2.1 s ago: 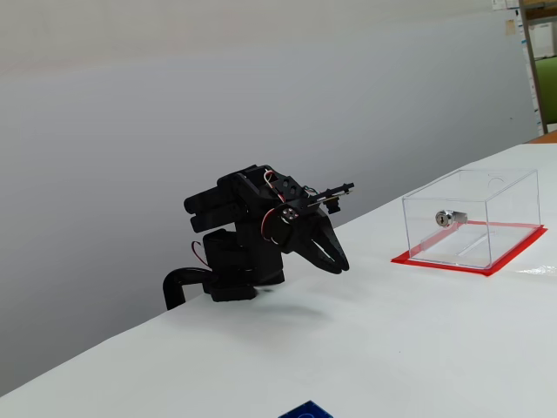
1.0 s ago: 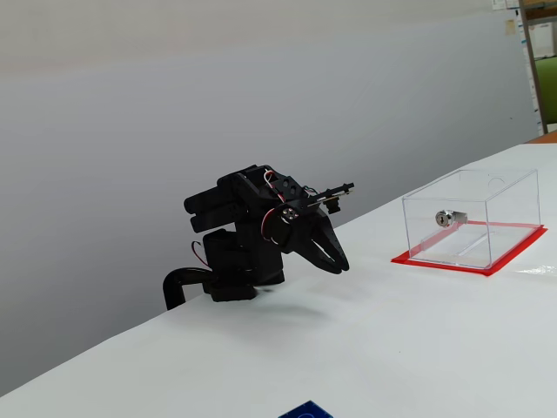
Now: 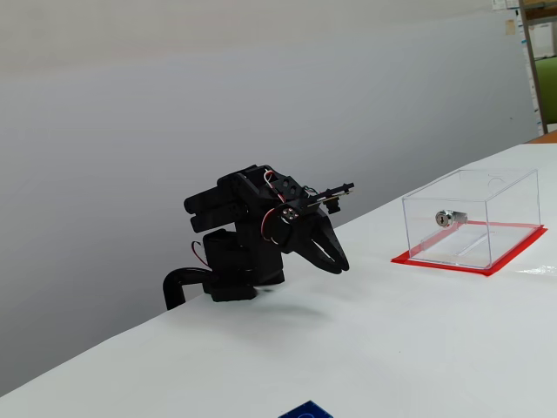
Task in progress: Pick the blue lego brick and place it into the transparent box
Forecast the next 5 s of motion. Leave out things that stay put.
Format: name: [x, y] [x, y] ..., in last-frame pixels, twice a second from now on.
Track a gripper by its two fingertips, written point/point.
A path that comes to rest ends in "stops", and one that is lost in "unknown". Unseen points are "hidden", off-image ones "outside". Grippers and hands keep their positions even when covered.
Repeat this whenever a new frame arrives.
gripper: [343, 287]/[340, 288] [343, 287]/[340, 288] [343, 287]/[340, 288] [343, 287]/[340, 288] [342, 287]/[340, 288] [347, 284]/[345, 285] [358, 231]/[356, 232] [382, 207]/[380, 208] [421, 197]/[420, 197] [365, 225]/[362, 225] [272, 253]/[268, 254]

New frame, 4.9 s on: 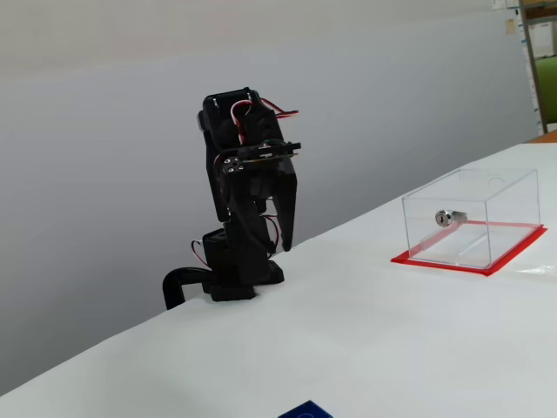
gripper: [285, 250]/[281, 251] [255, 283]/[250, 284] [260, 320]/[254, 321] [277, 345]/[230, 353] [291, 363]/[243, 372] [313, 406]/outside [331, 401]/[281, 416] outside outside outside outside

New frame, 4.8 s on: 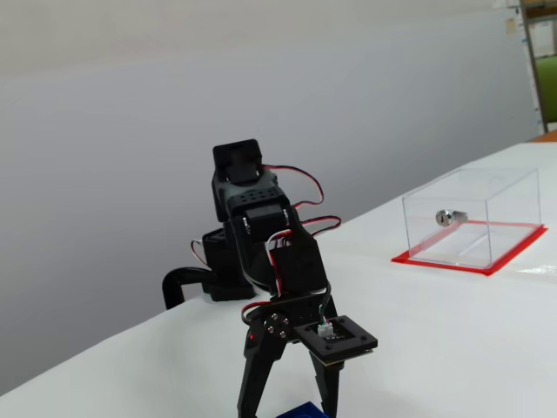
blue lego brick: [305, 416] [306, 416] [312, 416] [322, 414] [321, 356] [334, 223] [367, 94] [425, 82] [442, 119] [456, 160] [463, 163]
gripper: outside outside outside outside [339, 403]/[315, 411] [342, 222]/[318, 224] [388, 108]/[372, 106] [442, 79]/[443, 76] [447, 128]/[454, 126] [457, 164]/[464, 165] [465, 167]/[473, 168]

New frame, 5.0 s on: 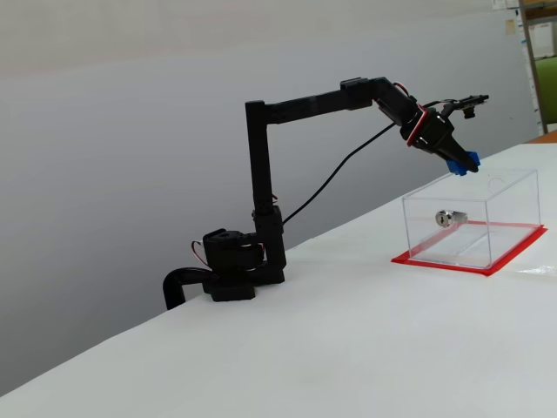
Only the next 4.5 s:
blue lego brick: [463, 163] [466, 227] stops
gripper: [465, 167]/[473, 168] [465, 167]/[479, 169] [465, 162]/[477, 164] [452, 132]/[452, 132] [419, 128]/[419, 128] [368, 175]/[368, 175] [356, 236]/[356, 236] [357, 260]/[357, 260] [343, 286]/[343, 286] [343, 286]/[343, 286]

